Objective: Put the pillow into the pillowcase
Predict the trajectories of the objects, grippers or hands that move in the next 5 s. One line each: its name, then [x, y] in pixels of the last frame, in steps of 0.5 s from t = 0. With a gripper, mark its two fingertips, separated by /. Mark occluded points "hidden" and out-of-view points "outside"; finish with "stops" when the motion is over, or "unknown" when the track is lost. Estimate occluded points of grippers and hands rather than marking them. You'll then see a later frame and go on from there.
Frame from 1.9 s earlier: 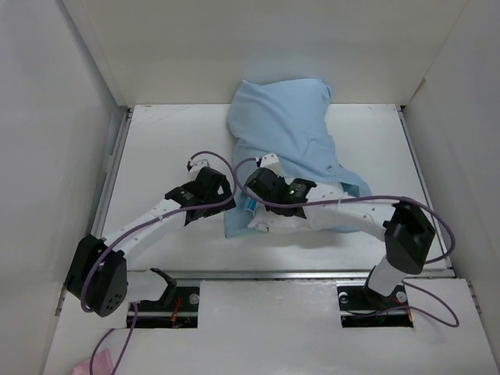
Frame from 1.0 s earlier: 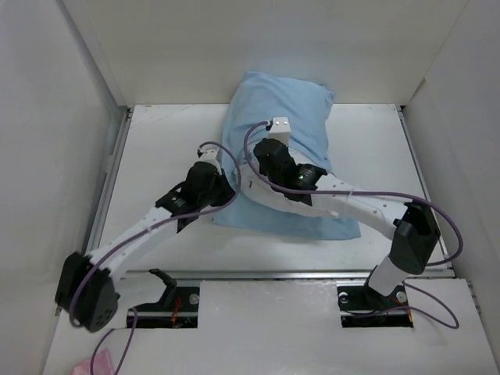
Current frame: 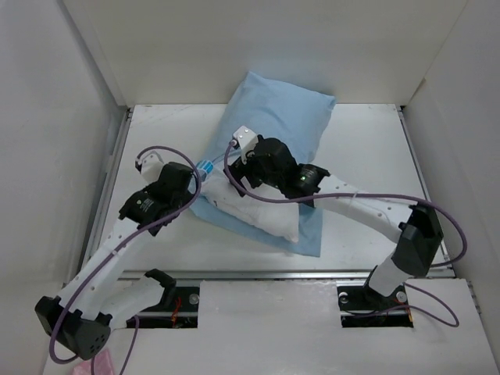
white pillow: [270, 156] [258, 159] [260, 152] [262, 129] [257, 131] [259, 126] [262, 123] [266, 121] [261, 129] [260, 138] [266, 144]
light blue pillowcase: [270, 161] [259, 161] [259, 156] [261, 147] [259, 147] [258, 144] [260, 141] [262, 138] [255, 147] [260, 148] [262, 154]
robot's left gripper: [184, 195]/[185, 194] [169, 179]/[170, 178] [170, 177]/[171, 176] [162, 185]/[184, 166] [211, 182]/[230, 171] [226, 175]/[240, 163] [231, 173]/[247, 157] [249, 149]/[250, 148] [220, 168]/[222, 166] [190, 183]/[191, 182] [153, 166]/[154, 164]
robot's right gripper: [231, 179]/[251, 159] [232, 215]/[244, 187] [226, 194]/[226, 194] [244, 129]/[244, 129] [233, 131]/[233, 131] [234, 121]/[234, 121] [234, 119]/[234, 119] [250, 115]/[250, 115] [246, 122]/[246, 122] [218, 154]/[218, 154] [216, 174]/[216, 174]

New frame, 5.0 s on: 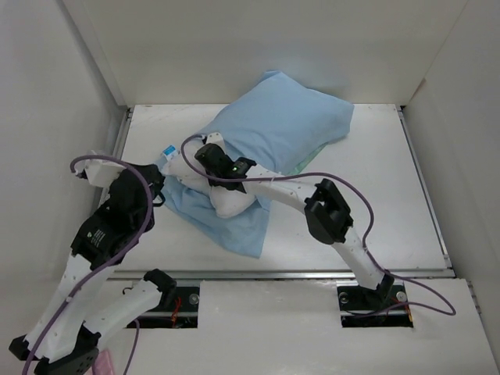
white pillow: [266, 144] [269, 141] [269, 141] [269, 141] [270, 141] [271, 141] [271, 138] [275, 142] [279, 149] stops
light blue pillowcase: [262, 154] [264, 152] [264, 152] [263, 152] [264, 152] [265, 152] [267, 150] [271, 152] [275, 157] stops
robot's left gripper: [155, 166]/[156, 164] [187, 213]/[195, 204] [198, 210]/[212, 194] [204, 212]/[212, 203] [203, 207]/[213, 196] [214, 199]/[217, 196] [199, 177]/[200, 176] [178, 185]/[179, 184] [172, 192]/[173, 190] [166, 199]/[167, 197] [175, 203]/[184, 193]
robot's right gripper: [216, 174]/[216, 174] [226, 167]/[226, 167] [225, 170]/[225, 170] [226, 170]/[226, 170] [227, 170]/[227, 170] [230, 173]/[230, 173] [232, 161]/[232, 161] [229, 175]/[229, 175] [220, 168]/[238, 148] [201, 192]/[208, 168] [212, 169]/[212, 169]

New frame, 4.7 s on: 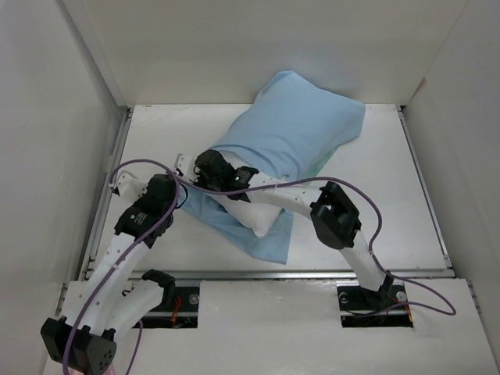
white pillow: [278, 152] [280, 148] [283, 143] [285, 142] [285, 149] [276, 148] [281, 150] [286, 152] [284, 152] [287, 148] [290, 144]
light blue pillowcase: [275, 158] [277, 156] [281, 155] [283, 154] [280, 154] [272, 153] [275, 156] [280, 159] [279, 159] [283, 159] [288, 158]
robot's left gripper: [166, 199]/[167, 197] [189, 204]/[198, 195] [213, 203]/[230, 195] [209, 200]/[210, 199] [183, 178]/[185, 177] [178, 171]/[179, 170] [151, 133]/[152, 132] [168, 169]/[169, 167] [166, 180]/[168, 178] [169, 186]/[175, 180] [205, 191]/[217, 184]
robot's right gripper: [208, 178]/[209, 176] [217, 154]/[217, 154] [219, 145]/[219, 145] [226, 141]/[226, 141] [228, 166]/[228, 166] [209, 167]/[209, 167] [212, 179]/[212, 179] [218, 195]/[226, 172] [206, 190]/[211, 166] [210, 174]/[210, 174] [221, 139]/[221, 139]

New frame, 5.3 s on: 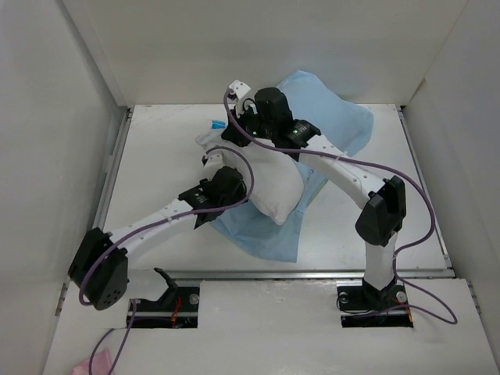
white pillow: [291, 142] [295, 141] [294, 142] [285, 149] [277, 152] [276, 149] [275, 150] [275, 151] [275, 153] [282, 154] [287, 159]
light blue pillowcase: [290, 158] [292, 157] [290, 154] [279, 153] [272, 155] [272, 153] [272, 153] [271, 154] [271, 156] [275, 159] [281, 162]
robot's left gripper: [225, 198]/[241, 193] [213, 203]/[229, 190] [209, 185]/[210, 184] [184, 172]/[185, 170] [175, 172]/[176, 170] [169, 168]/[171, 167] [177, 166]/[179, 165] [176, 165]/[177, 164] [170, 169]/[172, 168] [142, 150]/[143, 148] [169, 170]/[172, 167]
robot's right gripper: [222, 134]/[222, 134] [228, 132]/[228, 132] [237, 134]/[237, 134] [232, 163]/[232, 163] [219, 171]/[219, 171] [223, 158]/[223, 158] [194, 150]/[213, 141] [198, 155]/[214, 134] [197, 159]/[197, 159] [217, 171]/[217, 171] [209, 181]/[218, 170]

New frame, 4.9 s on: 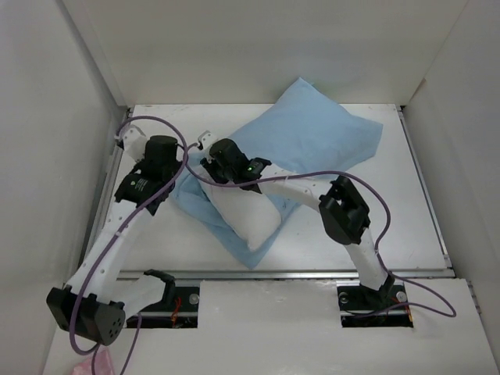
white pillow: [287, 159] [287, 159] [285, 155] [289, 151] [294, 146] [296, 146] [299, 143] [302, 144] [289, 152] [282, 150] [281, 149]
light blue pillowcase: [281, 162] [281, 162] [281, 161] [287, 160] [293, 159] [296, 159] [297, 157] [298, 155] [286, 156] [280, 154] [279, 153]
robot's left gripper: [168, 162]/[171, 160] [164, 167]/[165, 165] [162, 177]/[177, 161] [201, 184]/[211, 178] [216, 195]/[231, 187] [209, 191]/[226, 175] [214, 179]/[232, 163] [203, 171]/[204, 170] [192, 167]/[193, 166] [189, 167]/[190, 165] [194, 167]/[195, 166]
robot's right gripper: [213, 175]/[218, 170] [200, 188]/[209, 165] [209, 176]/[209, 176] [219, 147]/[219, 147] [223, 136]/[223, 136] [225, 138]/[225, 138] [228, 135]/[228, 135] [235, 144]/[235, 144] [229, 172]/[229, 172] [220, 161]/[220, 161] [213, 152]/[214, 152]

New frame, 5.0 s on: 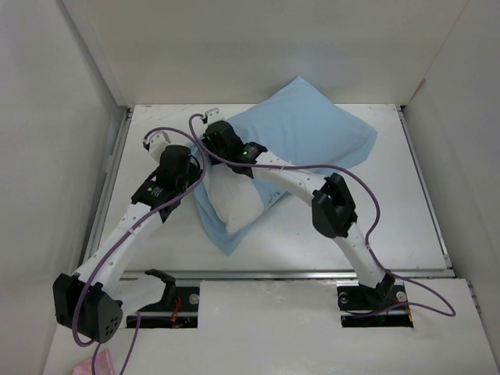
white pillow: [281, 149] [280, 152] [280, 152] [280, 151] [282, 151] [285, 152] [290, 150] [293, 140] [294, 136] [295, 133] [300, 128]
light blue pillowcase: [279, 153] [277, 155] [277, 155] [276, 155] [278, 156] [282, 157] [285, 155] [287, 146] [289, 140] [291, 135] [292, 134]
robot's left gripper: [194, 167]/[195, 166] [193, 168]/[195, 167] [192, 169]/[194, 168] [192, 178]/[193, 177] [195, 178]/[197, 177] [180, 178]/[204, 159] [220, 199]/[240, 193] [217, 152]/[230, 147] [183, 159]/[208, 143] [159, 182]/[180, 159] [184, 186]/[199, 173]
robot's right gripper: [213, 152]/[214, 152] [189, 154]/[208, 144] [210, 158]/[223, 133] [205, 169]/[206, 169] [201, 144]/[209, 145] [218, 139]/[238, 125] [261, 144]/[285, 137] [262, 179]/[281, 163] [225, 167]/[234, 141] [217, 168]/[219, 158] [233, 131]/[233, 131]

